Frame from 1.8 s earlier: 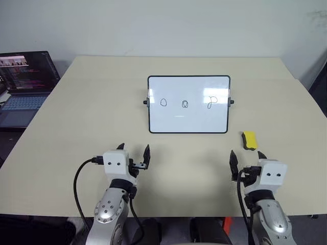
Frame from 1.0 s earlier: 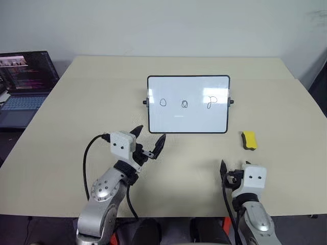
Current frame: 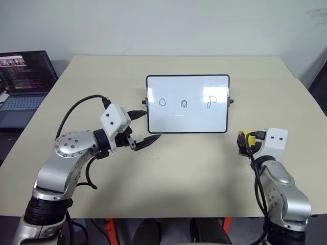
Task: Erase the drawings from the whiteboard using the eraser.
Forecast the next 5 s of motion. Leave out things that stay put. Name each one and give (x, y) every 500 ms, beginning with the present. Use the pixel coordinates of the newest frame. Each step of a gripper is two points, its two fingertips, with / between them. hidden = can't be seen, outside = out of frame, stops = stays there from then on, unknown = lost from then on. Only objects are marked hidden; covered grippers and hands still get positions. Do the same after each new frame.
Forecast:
yellow and black eraser: (249, 140) (249, 140) (249, 140) (248, 140) (247, 136) (239, 122) (235, 105) (233, 106) (235, 116) (241, 121) (244, 108)
black-framed whiteboard: (188, 104) (188, 104) (188, 104) (188, 104) (188, 104) (188, 104) (185, 98) (184, 100) (184, 103) stops
left gripper: (148, 112)/(161, 135) (160, 120)/(170, 145) (163, 123)/(172, 147) (165, 124)/(173, 148) (162, 121)/(171, 145) (149, 114)/(161, 136) (150, 108)/(163, 129) (152, 106)/(165, 128) (153, 106)/(165, 128) stops
right gripper: (240, 134)/(263, 135) (239, 133)/(261, 135) (239, 135)/(258, 136) (240, 136)/(255, 136) (241, 132)/(253, 132) (233, 119)/(245, 119) (229, 102)/(240, 102) (227, 103)/(238, 103) (228, 113)/(240, 113) (235, 118)/(246, 118) (238, 106)/(250, 106)

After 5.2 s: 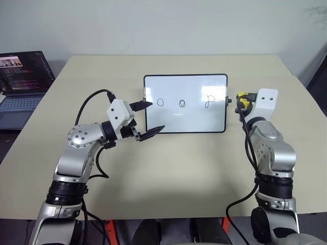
yellow and black eraser: (244, 102) (228, 99) (223, 94) (220, 95) (216, 96) (220, 110) (218, 112) (209, 100) (208, 105) (212, 115) (222, 104)
right gripper: (238, 100)/(249, 100) (222, 97)/(234, 96) (217, 93)/(229, 92) (214, 94)/(225, 93) (210, 95)/(222, 94) (214, 110)/(226, 108) (212, 111)/(224, 109) (204, 100)/(215, 98) (203, 106)/(214, 103) (206, 116)/(217, 113) (215, 104)/(227, 102)

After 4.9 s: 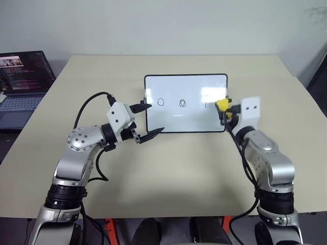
yellow and black eraser: (224, 109) (213, 84) (209, 93) (216, 110) (223, 116) (210, 98) (209, 107) (213, 109) (217, 108) (218, 106) (216, 104)
right gripper: (218, 109)/(229, 107) (206, 85)/(218, 83) (203, 94)/(215, 91) (211, 112)/(222, 108) (218, 118)/(229, 115) (204, 100)/(215, 97) (204, 109)/(215, 105) (208, 112)/(219, 107) (212, 111)/(223, 107) (212, 108)/(223, 104) (211, 106)/(222, 102)

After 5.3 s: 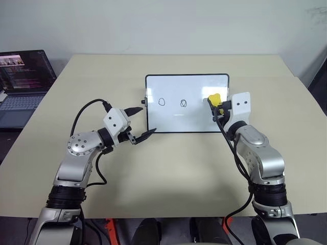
yellow and black eraser: (216, 103) (213, 100) (204, 95) (191, 92) (187, 96) (196, 108) (185, 104) (175, 100) (177, 106) (189, 112) (201, 117)
left gripper: (143, 108)/(156, 128) (144, 107)/(157, 128) (145, 106)/(158, 126) (146, 105)/(159, 125) (146, 105)/(159, 125) (146, 105)/(159, 125) (146, 104)/(159, 124) (147, 103)/(160, 124) (147, 103)/(161, 123) stops
right gripper: (210, 105)/(221, 101) (207, 102)/(219, 98) (198, 97)/(209, 93) (186, 95)/(197, 90) (182, 99)/(192, 94) (191, 111)/(201, 106) (180, 107)/(190, 101) (170, 103)/(179, 96) (173, 109)/(181, 102) (185, 115)/(193, 108) (197, 121)/(204, 113)

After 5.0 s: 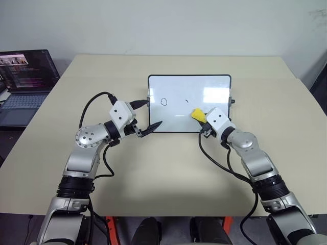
yellow and black eraser: (201, 117) (193, 112) (183, 109) (187, 110) (192, 111) (195, 107) (187, 102) (187, 106) (196, 111) (201, 114) (199, 111)
left gripper: (149, 101)/(162, 121) (150, 100)/(163, 121) (151, 100)/(164, 120) (151, 100)/(164, 120) (151, 99)/(165, 120) (151, 99)/(165, 120) (152, 100)/(165, 120) (152, 100)/(165, 121) (153, 101)/(166, 121) (148, 103)/(162, 123) (139, 107)/(154, 125)
right gripper: (197, 121)/(204, 113) (189, 116)/(197, 108) (179, 113)/(187, 105) (183, 114)/(191, 106) (188, 115)/(197, 107) (191, 111)/(199, 103) (183, 106)/(191, 98) (183, 110)/(191, 102) (191, 115)/(200, 107) (197, 118)/(205, 110) (195, 115)/(204, 108)

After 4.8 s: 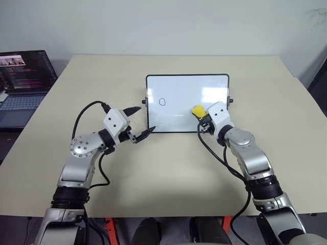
yellow and black eraser: (200, 113) (198, 109) (193, 104) (166, 95) (162, 99) (167, 103) (181, 108) (168, 103) (152, 100) (157, 100) (161, 99)
left gripper: (141, 108)/(155, 126) (137, 106)/(152, 124) (137, 105)/(153, 124) (138, 105)/(153, 123) (138, 105)/(153, 123) (138, 104)/(154, 122) (138, 102)/(154, 120) stops
right gripper: (196, 117)/(204, 110) (194, 112)/(202, 105) (189, 107)/(197, 100) (161, 99)/(170, 91) (158, 103)/(166, 95) (163, 106)/(171, 99) (177, 112)/(185, 104) (164, 107)/(172, 99) (148, 104)/(156, 96) (153, 103)/(161, 96) (157, 103)/(165, 95)

